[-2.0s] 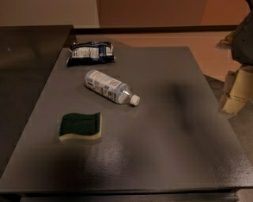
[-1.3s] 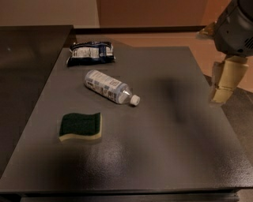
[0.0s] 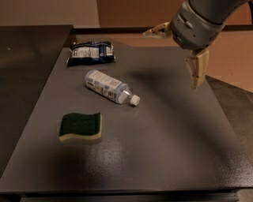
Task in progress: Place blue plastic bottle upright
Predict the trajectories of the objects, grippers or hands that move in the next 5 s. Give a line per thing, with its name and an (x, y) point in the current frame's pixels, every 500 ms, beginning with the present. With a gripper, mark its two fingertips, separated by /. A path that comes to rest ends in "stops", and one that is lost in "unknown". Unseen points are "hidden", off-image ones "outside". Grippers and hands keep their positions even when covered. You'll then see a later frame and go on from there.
robot gripper: (144, 35)/(195, 89) (131, 43)/(189, 87) (120, 54)/(184, 86) (117, 59)/(182, 84) (113, 64)/(179, 83) (107, 69)/(173, 80) (99, 76)/(161, 75) (93, 83)/(149, 71) (92, 92)/(143, 69) (96, 99)/(140, 70) (97, 101)/(140, 72)

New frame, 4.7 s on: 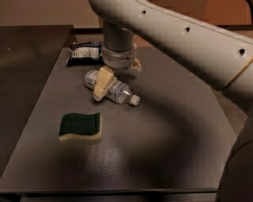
clear plastic bottle with blue label: (110, 88) (110, 87) (111, 87) (110, 84) (107, 77) (106, 69) (107, 67) (107, 66) (109, 65) (123, 58) (135, 48)
robot gripper: (97, 100)/(140, 71) (100, 101)/(137, 75) (109, 101)/(129, 84) (107, 98)/(127, 82) (102, 89)/(125, 78) (95, 79)/(122, 76) (90, 71)/(119, 75) (89, 69)/(118, 76) (91, 67)/(120, 76) (108, 53)/(130, 73) (121, 37)/(138, 64)

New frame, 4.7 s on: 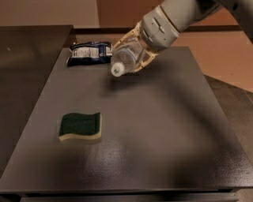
clear plastic bottle with blue label: (128, 56) (138, 43) (142, 34) (143, 26) (142, 20) (139, 17) (132, 22) (122, 31) (115, 42) (111, 51) (113, 58)
robot gripper: (113, 48)/(134, 72) (125, 32)/(141, 59) (131, 19)/(143, 50) (134, 9)/(143, 42) (136, 4)/(142, 36) (138, 1)/(141, 32) (133, 1)/(134, 37) (126, 6)/(125, 48) (119, 17)/(119, 60) (116, 27)/(117, 69) (118, 34)/(119, 74)

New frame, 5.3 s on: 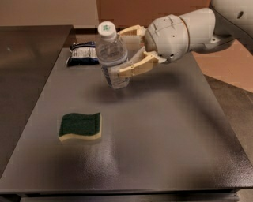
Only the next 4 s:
clear plastic bottle with blue label: (113, 56) (120, 55) (128, 56) (135, 63) (140, 67) (143, 70) (144, 73) (144, 77) (143, 77)
robot gripper: (118, 34)/(118, 73) (127, 34)/(121, 70) (138, 38)/(127, 69) (145, 46)/(134, 73) (149, 51)/(137, 76) (151, 55)/(140, 78) (153, 59)/(142, 81) (153, 63)/(142, 84) (151, 62)/(141, 84)

